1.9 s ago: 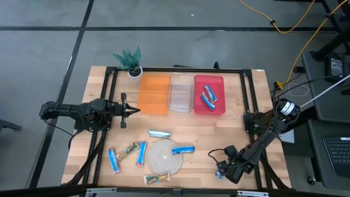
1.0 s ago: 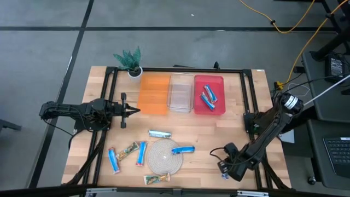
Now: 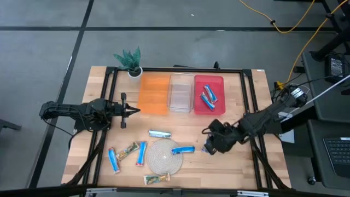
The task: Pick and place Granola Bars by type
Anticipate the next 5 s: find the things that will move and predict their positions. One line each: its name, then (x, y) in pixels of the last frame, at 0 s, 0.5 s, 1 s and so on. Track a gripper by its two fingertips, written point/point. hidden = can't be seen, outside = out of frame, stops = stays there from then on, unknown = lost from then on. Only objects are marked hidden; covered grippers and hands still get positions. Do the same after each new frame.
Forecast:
dark blue and brown granola bar: (209, 142) (200, 115) (193, 101) (188, 95) (182, 89) (180, 90) (180, 94) stops
robot's right gripper: (207, 141)/(209, 140) (197, 115)/(199, 113) (190, 92)/(191, 90) (181, 84)/(183, 83) (178, 84)/(180, 82) (180, 91)/(182, 90) (180, 92)/(182, 90) (180, 94)/(183, 90) (174, 96)/(177, 91) (171, 124)/(173, 117) (180, 148)/(181, 141)

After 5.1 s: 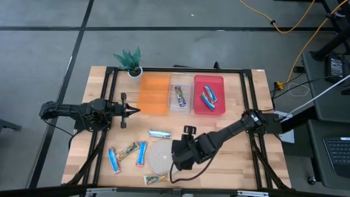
robot's right gripper: (180, 150)/(182, 142) (186, 148)/(187, 140) (186, 152)/(188, 140) (186, 153)/(187, 141) (185, 154)/(186, 145) (186, 152)/(186, 148) (183, 150)/(183, 148) (187, 150)/(187, 148) (186, 145)/(186, 142) (181, 120)/(182, 118) (180, 90)/(181, 88)

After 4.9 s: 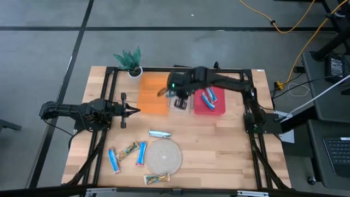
bright blue granola bar: (178, 93) (181, 72) (181, 79) (181, 87) (181, 92) (181, 95) stops
robot's right gripper: (179, 95)/(180, 94) (183, 76)/(184, 74) (185, 88)/(186, 87) (181, 92)/(182, 91) (184, 94)/(184, 93) (182, 95)/(184, 92) (178, 101)/(181, 96) (187, 99)/(190, 93) (206, 108)/(207, 102) (216, 119)/(214, 113) (219, 123)/(217, 117)

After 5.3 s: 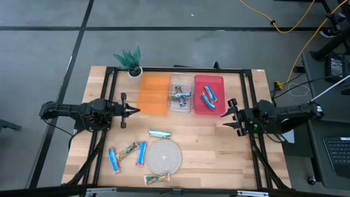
robot's left gripper: (141, 110)/(141, 110) (141, 110)/(141, 110) (141, 110)/(141, 110) (141, 110)/(141, 110) (141, 110)/(141, 110) (137, 111)/(137, 111) (150, 122)/(150, 122) (155, 128)/(155, 128) (151, 124)/(151, 128) (152, 119)/(153, 127) (151, 126)/(150, 134)
robot's right gripper: (223, 124)/(221, 118) (223, 117)/(222, 111) (219, 117)/(218, 112) (217, 119)/(216, 114) (217, 119)/(216, 114) (221, 116)/(220, 111) stops

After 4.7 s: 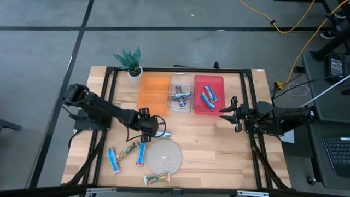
silver and teal granola bar: (160, 134) (160, 134) (160, 134) (159, 134) (159, 134) (159, 134) (161, 131) (163, 127) (165, 113) (162, 89) (160, 75)
robot's left gripper: (152, 122)/(152, 130) (150, 126)/(150, 134) (156, 130)/(155, 138) (155, 131)/(155, 139) (154, 136)/(153, 142) (153, 139)/(153, 141) (153, 134)/(153, 136) (157, 131)/(157, 132) (159, 116)/(159, 118) (156, 92)/(157, 93) (151, 75)/(151, 76)

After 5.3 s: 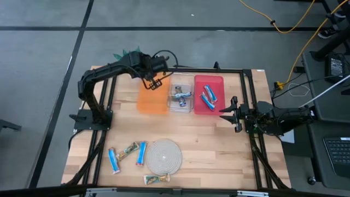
robot's left gripper: (150, 71)/(151, 72) (149, 75)/(149, 76) (150, 83)/(150, 84) (149, 89)/(150, 90) (148, 91)/(149, 94) (149, 92)/(151, 96) (151, 93)/(152, 97) (149, 104)/(150, 109) (149, 119)/(149, 125) (148, 140)/(147, 146) (148, 162)/(146, 169)

